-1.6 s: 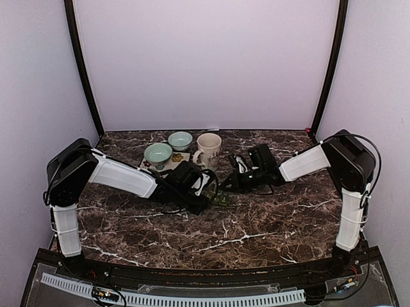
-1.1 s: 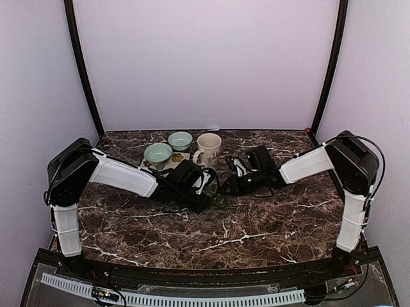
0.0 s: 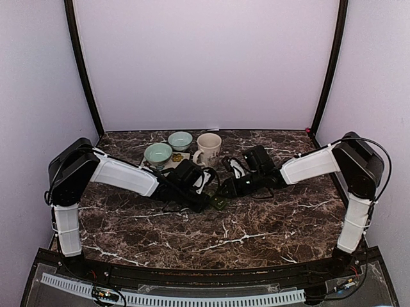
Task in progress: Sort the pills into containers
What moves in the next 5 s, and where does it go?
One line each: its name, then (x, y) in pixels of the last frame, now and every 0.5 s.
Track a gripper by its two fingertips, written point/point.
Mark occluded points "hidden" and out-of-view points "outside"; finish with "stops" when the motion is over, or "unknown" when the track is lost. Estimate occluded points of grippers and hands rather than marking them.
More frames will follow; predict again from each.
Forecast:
robot's right gripper: (216, 194)/(221, 194) (214, 196)/(220, 194) (214, 197)/(220, 195) (214, 195)/(220, 193) (214, 194)/(218, 193) (213, 193)/(216, 192) (212, 194)/(214, 194) (212, 197)/(214, 197) stops

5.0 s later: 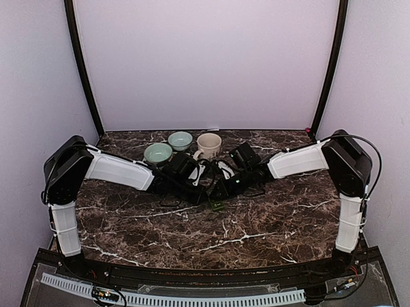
robot's left gripper: (204, 198)/(207, 199) (204, 199)/(207, 200) (202, 195)/(205, 196) (199, 202)/(200, 203) (206, 201)/(207, 201) (208, 200)/(209, 200) (208, 200)/(209, 200) (209, 199)/(210, 199) (206, 203)/(206, 203) stops
robot's right gripper: (211, 198)/(213, 198) (211, 198)/(214, 197) (213, 188)/(218, 186) (227, 193)/(227, 193) (225, 200)/(225, 200) (224, 203)/(224, 203) (224, 204)/(224, 204) (223, 205)/(225, 205) (225, 204)/(228, 203) (223, 201)/(226, 200) (224, 200)/(227, 199)

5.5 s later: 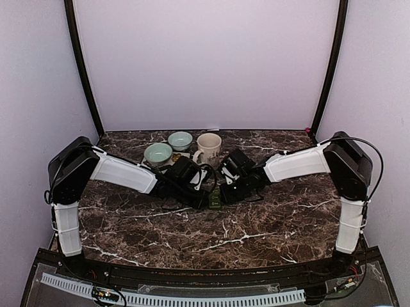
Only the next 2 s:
robot's left gripper: (207, 203)/(208, 203) (202, 198)/(205, 199) (177, 156)/(188, 159) (138, 137)/(152, 139) (130, 134)/(143, 136)
robot's right gripper: (223, 199)/(226, 198) (225, 200)/(230, 199) (237, 172)/(244, 170) (280, 143)/(298, 145) (280, 142)/(303, 144)

